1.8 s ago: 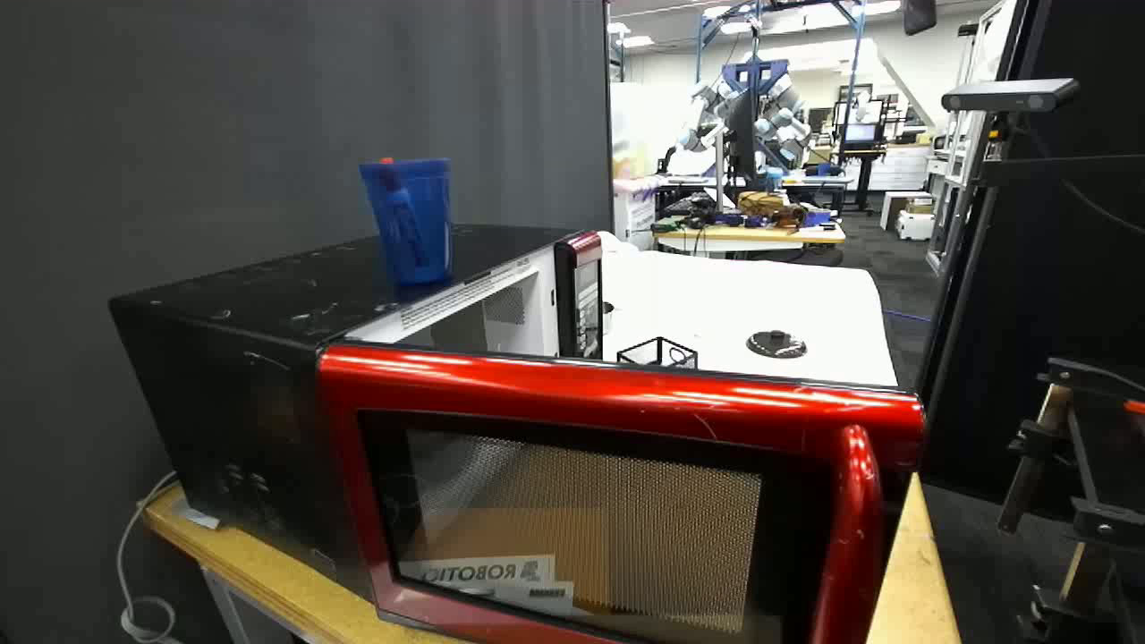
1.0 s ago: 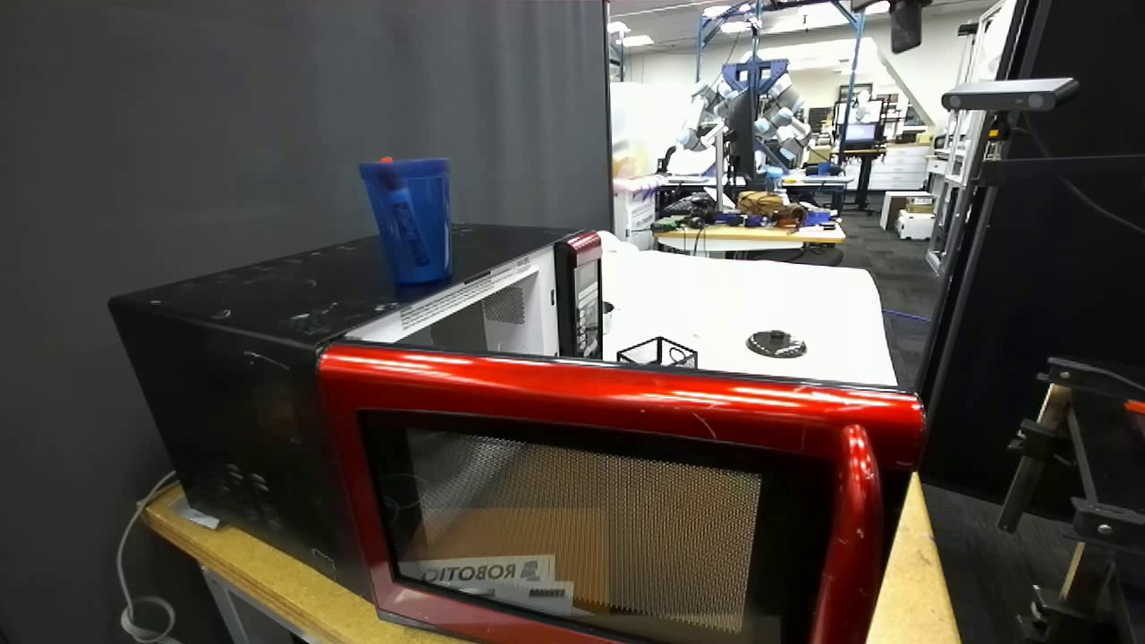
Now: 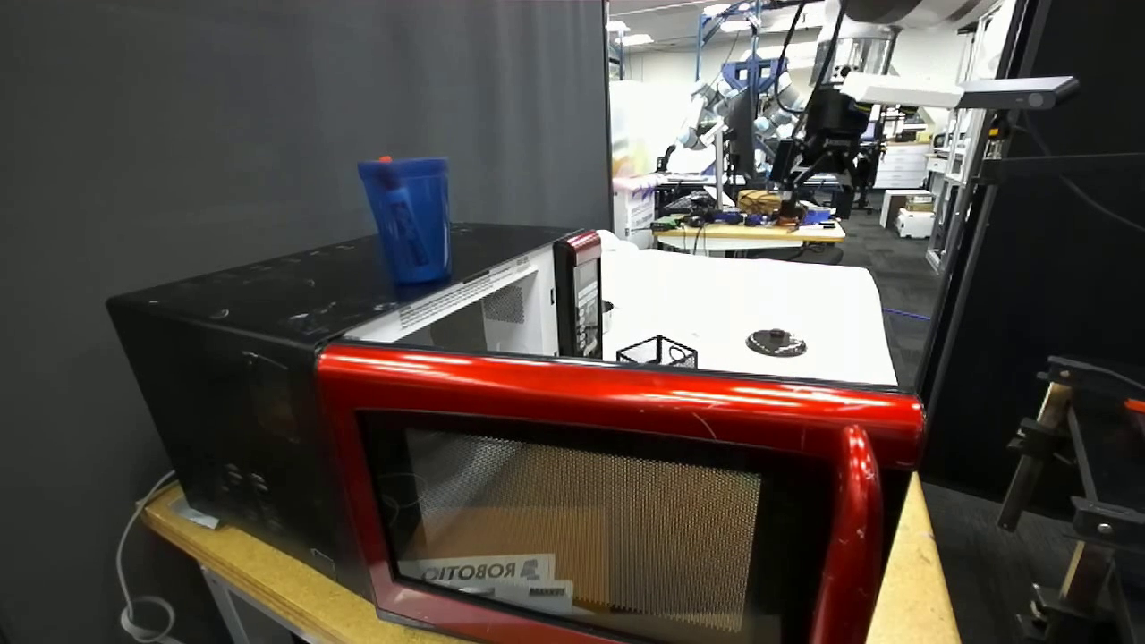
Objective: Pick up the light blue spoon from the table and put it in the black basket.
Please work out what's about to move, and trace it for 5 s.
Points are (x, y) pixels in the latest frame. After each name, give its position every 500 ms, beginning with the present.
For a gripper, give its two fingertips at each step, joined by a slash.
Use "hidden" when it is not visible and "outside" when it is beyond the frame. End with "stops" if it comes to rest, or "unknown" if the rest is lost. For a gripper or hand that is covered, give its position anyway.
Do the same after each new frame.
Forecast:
gripper: (839, 220)/(789, 220) (839, 280)/(783, 278) (850, 314)/(792, 309) (861, 331)/(803, 327) (833, 341)/(774, 334) (797, 371)/(742, 358) (837, 351)/(783, 353) (850, 366)/(799, 376) (854, 376)/(804, 384) (841, 377)/(790, 385) (837, 377)/(785, 384)

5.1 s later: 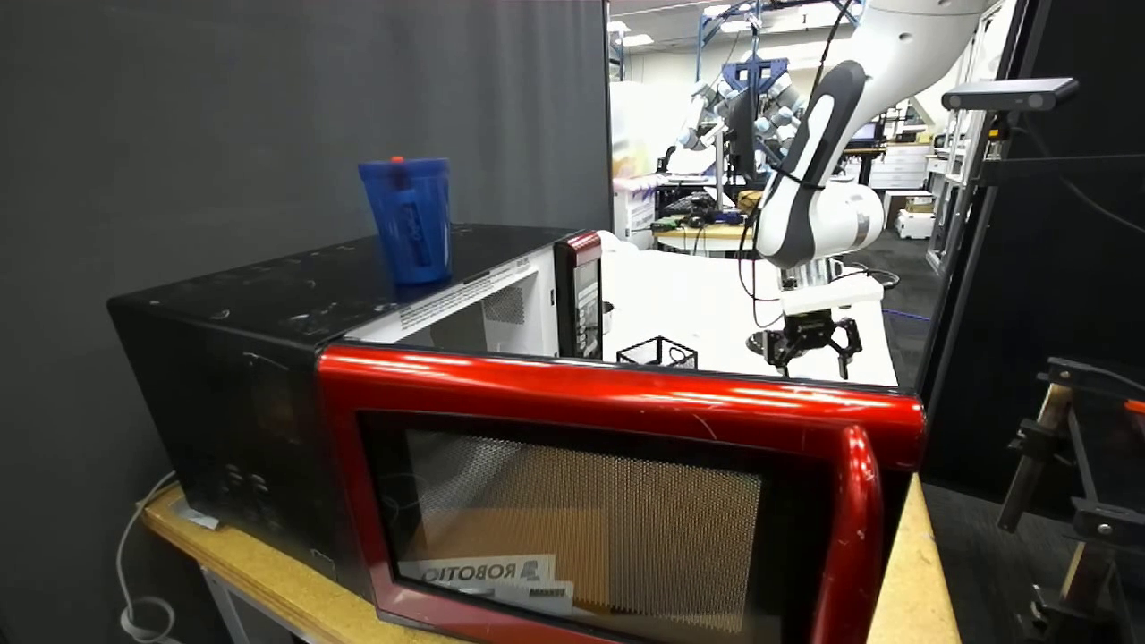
light blue spoon: hidden hidden hidden (803, 377) (781, 349) (729, 338) (676, 357) hidden hidden hidden hidden
gripper: (843, 380)/(791, 388) (834, 388)/(804, 392) (818, 393)/(815, 393) (804, 377)/(802, 377) (779, 344)/(777, 344) (725, 338)/(723, 338) (671, 361)/(668, 361) (635, 369)/(633, 368) (619, 371)/(617, 371) (618, 372)/(616, 371) (688, 340)/(687, 339)

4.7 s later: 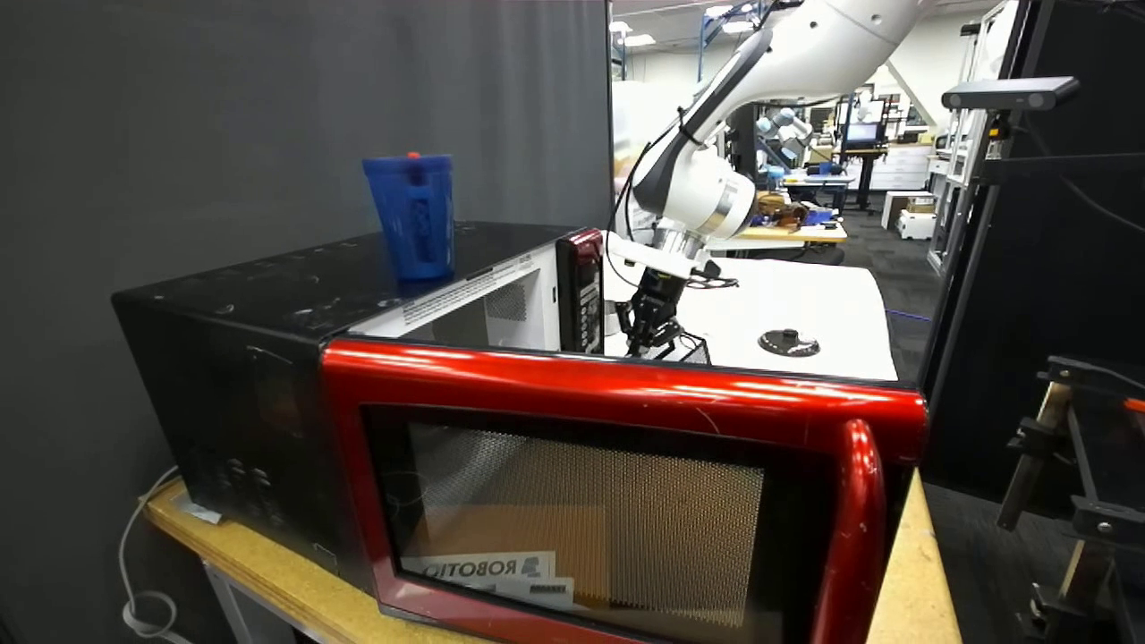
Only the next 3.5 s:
light blue spoon: hidden hidden hidden (709, 312) (694, 343) (691, 352) (690, 358) (689, 365)
gripper: (633, 367)/(631, 366) (726, 325)/(724, 324) (733, 322)/(731, 321) (713, 323)/(711, 322) (701, 352)/(698, 351) (704, 349)/(678, 340) (726, 341)/(684, 331) (764, 325)/(719, 318)

